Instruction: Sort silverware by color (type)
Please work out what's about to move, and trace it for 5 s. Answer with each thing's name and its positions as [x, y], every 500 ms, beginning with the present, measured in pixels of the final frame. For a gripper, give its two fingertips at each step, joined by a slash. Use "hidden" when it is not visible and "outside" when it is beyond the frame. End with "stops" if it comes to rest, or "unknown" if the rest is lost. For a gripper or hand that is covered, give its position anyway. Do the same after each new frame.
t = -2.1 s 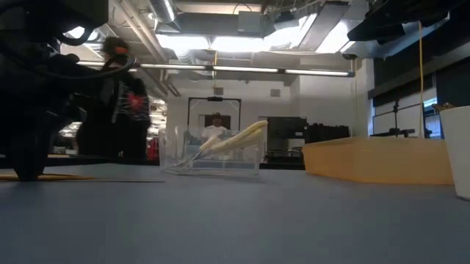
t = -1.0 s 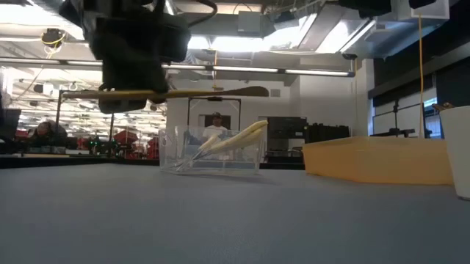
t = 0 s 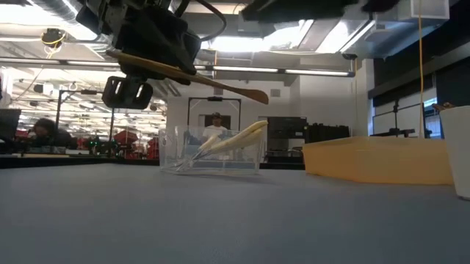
wooden knife: [188, 77] [197, 64] [205, 50] [210, 46] [211, 48] [214, 51] [221, 61] [226, 66] [229, 52] hidden hidden
robot's left gripper: [190, 78]/[190, 77] [197, 67]/[198, 66] [210, 44]/[211, 42] [210, 45]/[211, 43] [210, 46]/[211, 44] [211, 49]/[211, 47] [219, 66]/[223, 51] [228, 58]/[229, 47] [175, 1]/outside outside [119, 27]/[113, 21]
robot's right gripper: [260, 17]/[247, 17] [223, 58]/[213, 49] [220, 63]/[210, 52] [219, 74]/[210, 62] [215, 69]/[212, 65] [215, 68]/[214, 68] [218, 73]/[218, 73] [225, 81]/[225, 81] [227, 74]/[227, 74] [243, 48]/[243, 48] [282, 0]/[282, 0]

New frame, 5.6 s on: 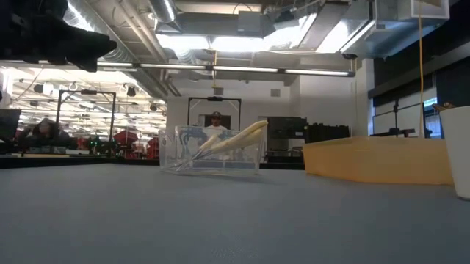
wooden knife: hidden [410, 35] [410, 32] [421, 33] [440, 62] [454, 96] [459, 103] [459, 103] [448, 107] [453, 114] hidden
robot's left gripper: [116, 43]/[110, 39] [118, 59]/[113, 56] stops
robot's right gripper: outside [396, 27]/[396, 27] [404, 41]/[404, 41] [412, 36]/[412, 36] [464, 82]/[464, 82] outside outside outside outside outside outside

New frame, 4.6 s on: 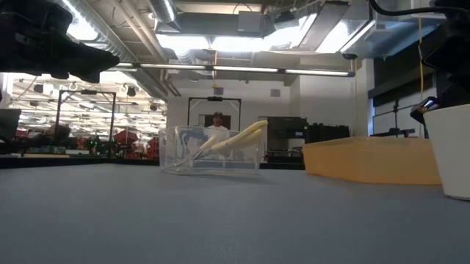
robot's right gripper: outside outside outside [442, 19]/[442, 20] outside outside [377, 15]/[377, 15] [383, 23]/[383, 23] [388, 15]/[388, 15] [381, 36]/[381, 37] [377, 49]/[377, 49]

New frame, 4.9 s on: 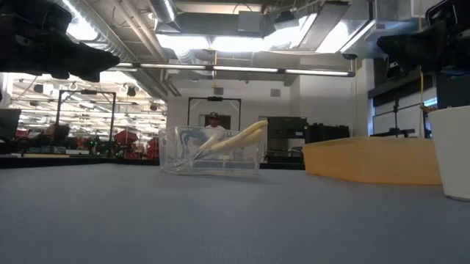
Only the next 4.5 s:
robot's right gripper: [379, 43]/[379, 43] [370, 82]/[370, 82] [370, 85]/[370, 85] [370, 86]/[370, 86] [370, 86]/[370, 86] [370, 84]/[370, 84] [373, 68]/[373, 68] stops

